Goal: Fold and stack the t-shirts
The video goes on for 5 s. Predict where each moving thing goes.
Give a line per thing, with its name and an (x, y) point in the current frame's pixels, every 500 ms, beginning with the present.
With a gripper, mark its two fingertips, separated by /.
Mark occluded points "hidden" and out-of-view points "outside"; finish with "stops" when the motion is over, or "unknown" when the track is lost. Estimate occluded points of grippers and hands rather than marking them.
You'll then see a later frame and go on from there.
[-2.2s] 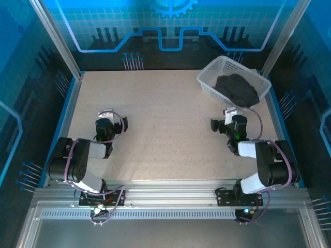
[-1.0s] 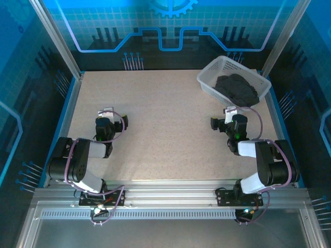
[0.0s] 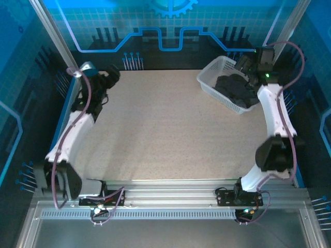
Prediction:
dark grey t-shirt: (236, 90) (235, 90) (234, 89) (228, 71) (196, 90) (158, 118) (151, 123) (151, 123) (164, 97) (162, 92) (151, 104)
robot's left gripper: (99, 82)/(113, 69) (139, 96)/(151, 89) (139, 94)/(149, 89) (138, 96)/(146, 91) (125, 97)/(135, 90) (110, 107)/(120, 99) (129, 148)/(137, 140) (136, 148)/(136, 148) (133, 102)/(133, 102) (124, 43)/(124, 43) (111, 93)/(116, 84)
robot's right gripper: (242, 63)/(258, 72) (235, 94)/(247, 100) (239, 92)/(240, 92) (244, 45)/(245, 45) (193, 29)/(194, 30) (173, 101)/(183, 101) (170, 121)/(179, 120) (169, 114)/(169, 114) (194, 90)/(194, 90) (174, 82)/(174, 82) (153, 103)/(160, 103)

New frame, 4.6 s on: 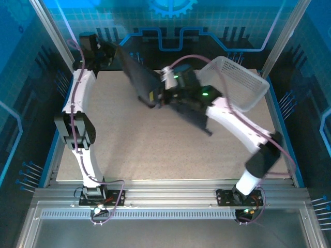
dark grey t-shirt: (160, 92) (149, 107) (149, 107) (149, 107) (149, 107) (149, 107) (149, 107) (149, 105) (149, 103) (149, 103) (144, 107)
white plastic basket: (232, 84) (232, 84) (237, 84) (245, 84) (249, 85) stops
robot's left gripper: (116, 49)/(116, 48) (119, 105)/(124, 97) (145, 146)/(150, 137) (145, 146)/(149, 138) (139, 142)/(142, 133) (138, 141)/(142, 133) (140, 140)/(144, 131) (143, 142)/(147, 133) (160, 142)/(163, 133) (165, 137)/(166, 131) (148, 135)/(148, 135)
robot's right gripper: (152, 96)/(154, 96) (170, 94)/(175, 94) (195, 92)/(200, 94) (194, 92)/(201, 95) (175, 107)/(181, 109) (178, 108)/(183, 110) (182, 106)/(182, 106) (183, 93)/(183, 93) (187, 99)/(193, 102) (192, 97)/(199, 100) (195, 99)/(201, 102)

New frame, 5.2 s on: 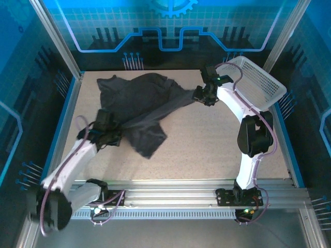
dark grey t-shirt: (142, 109) (136, 112) (134, 109) (135, 95) (136, 82) (144, 99) (150, 113) stops
robot's left gripper: (121, 132)/(121, 132) (106, 132)/(106, 132) (101, 122)/(101, 122) (101, 79)/(101, 79) (87, 76)/(87, 76) (96, 116)/(96, 116) (96, 114)/(96, 114) (96, 114)/(96, 114) (97, 112)/(97, 112) (85, 88)/(85, 88) (90, 93)/(90, 92)
robot's right gripper: (195, 100)/(202, 102) (189, 111)/(197, 115) (183, 110)/(186, 112) (195, 65)/(195, 65) (193, 79)/(193, 79) (200, 119)/(209, 123) (204, 142)/(209, 145) (203, 141)/(203, 141) (207, 123)/(209, 124) (192, 133)/(200, 137) (185, 136)/(189, 137)

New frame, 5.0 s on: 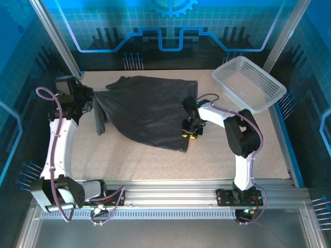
dark grey t-shirt: (148, 111) (154, 109) (157, 109) (156, 106) (153, 96) (151, 86) (154, 76) (154, 102) (147, 36) (149, 69) (150, 102)
robot's left gripper: (90, 93)/(90, 92) (104, 105)/(104, 105) (104, 113)/(104, 113) (104, 114)/(104, 114) (105, 115)/(105, 115) (96, 86)/(96, 86) (66, 51)/(66, 51) (85, 46)/(85, 46) (69, 11)/(69, 10) (98, 113)/(97, 105) (110, 138)/(112, 131)
robot's right gripper: (185, 136)/(189, 137) (206, 123)/(207, 123) (211, 131)/(218, 137) (207, 133)/(211, 141) (207, 134)/(207, 134) (212, 73)/(212, 73) (241, 45)/(241, 45) (216, 36)/(216, 36) (225, 9)/(225, 9) (223, 90)/(227, 94) (200, 113)/(205, 115)

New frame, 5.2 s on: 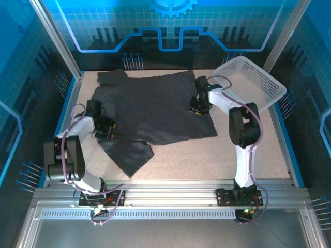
dark grey t-shirt: (151, 115) (154, 114) (162, 112) (161, 112) (160, 112) (159, 113) (158, 115) (157, 117) (158, 110) (158, 108) (158, 108)
robot's left gripper: (112, 135)/(114, 128) (124, 126)/(127, 119) (116, 127)/(122, 118) (123, 166)/(130, 158) (127, 166)/(127, 166) (126, 166)/(126, 166) (126, 169)/(126, 169) (126, 166)/(126, 166) (125, 122)/(125, 122) (120, 109)/(120, 109) (113, 104)/(113, 104)
robot's right gripper: (191, 111)/(196, 112) (206, 114)/(210, 116) (209, 106)/(217, 110) (217, 130)/(226, 135) (221, 132)/(228, 137) (223, 137)/(229, 141) (225, 139)/(225, 139) (227, 142)/(227, 142) (221, 118)/(221, 118) (218, 112)/(218, 112) (218, 109)/(219, 109)

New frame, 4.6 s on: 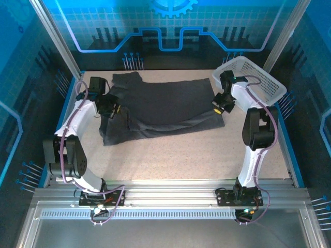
dark grey t-shirt: (158, 108) (158, 107) (158, 107) (158, 107) (158, 107) (158, 107) (157, 112) (158, 120) (160, 129) stops
robot's left gripper: (118, 108)/(118, 108) (113, 105)/(113, 105) (109, 107)/(113, 98) (99, 144)/(101, 135) (105, 141)/(105, 133) (107, 139)/(107, 138) (99, 141)/(99, 141) (96, 153)/(96, 153) (94, 151)/(97, 144) (120, 148)/(126, 139) (125, 150)/(128, 146)
robot's right gripper: (217, 112)/(217, 112) (218, 109)/(219, 109) (214, 104)/(220, 108) (214, 116)/(223, 121) (214, 120)/(223, 125) (217, 122)/(222, 124) (220, 125)/(221, 125) (225, 146)/(226, 146) (225, 142)/(233, 147) (195, 125)/(203, 130) (195, 125)/(203, 129)

